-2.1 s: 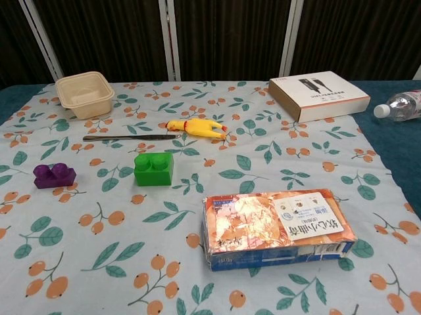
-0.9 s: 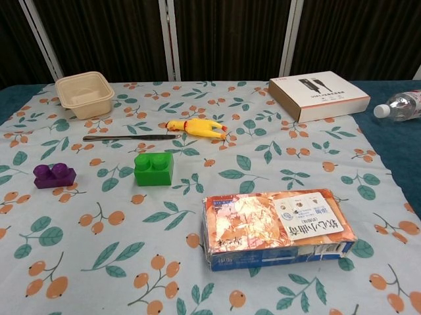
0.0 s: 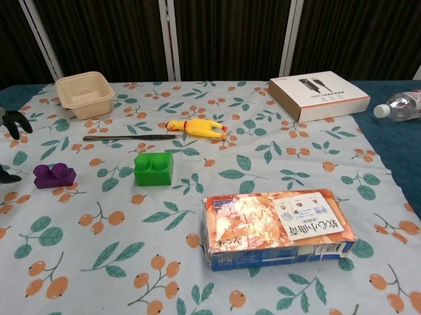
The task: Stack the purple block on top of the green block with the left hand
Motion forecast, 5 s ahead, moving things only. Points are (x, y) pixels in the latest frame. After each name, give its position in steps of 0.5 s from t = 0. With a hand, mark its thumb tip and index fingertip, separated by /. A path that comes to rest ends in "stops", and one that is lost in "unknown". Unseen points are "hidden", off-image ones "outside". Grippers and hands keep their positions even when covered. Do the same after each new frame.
purple block: (55, 176) (55, 176) (55, 176) (55, 176) (55, 176) (55, 176) (55, 176) (55, 176) (56, 175) (61, 169) (74, 157)
left robot hand: (21, 179)/(31, 132) (45, 191)/(53, 148) (49, 190)/(55, 151) (55, 191)/(59, 159) (58, 190)/(60, 164) (55, 191)/(58, 166) (59, 191)/(62, 163) (56, 189)/(59, 167) (58, 189)/(60, 166) (63, 182)/(64, 159) (78, 169)/(77, 146)

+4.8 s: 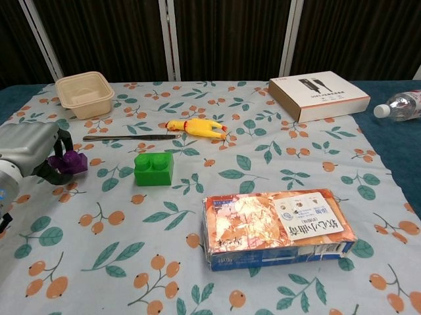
purple block: (68, 163) (84, 146) (88, 131) (98, 126) (115, 120) (130, 131) (135, 142) (128, 150) (129, 147) (135, 146) (149, 152)
left robot hand: (72, 177)/(70, 153) (87, 159)/(87, 136) (90, 144)/(93, 120) (97, 138)/(103, 114) (114, 133)/(121, 107) (128, 143)/(136, 119) (132, 154)/(141, 130) (125, 165)/(132, 139) (126, 162)/(132, 137) (132, 161)/(137, 135) (144, 168)/(152, 140)

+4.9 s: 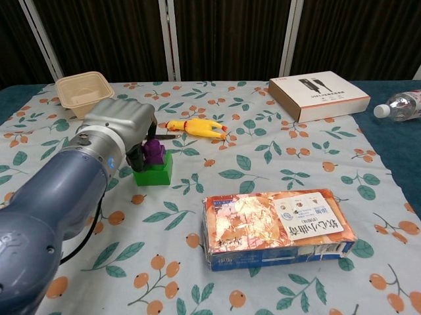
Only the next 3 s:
purple block: (147, 152) (154, 153) (147, 155) (138, 154) (128, 150) (138, 153) (138, 153)
green block: (153, 169) (157, 169) (151, 168) (145, 165) (139, 160) (144, 164) (144, 164)
left robot hand: (143, 168)/(151, 140) (150, 169)/(157, 142) (143, 172)/(150, 144) (134, 173)/(139, 143) (124, 173)/(130, 140) (124, 167)/(134, 123) (118, 156)/(134, 98)

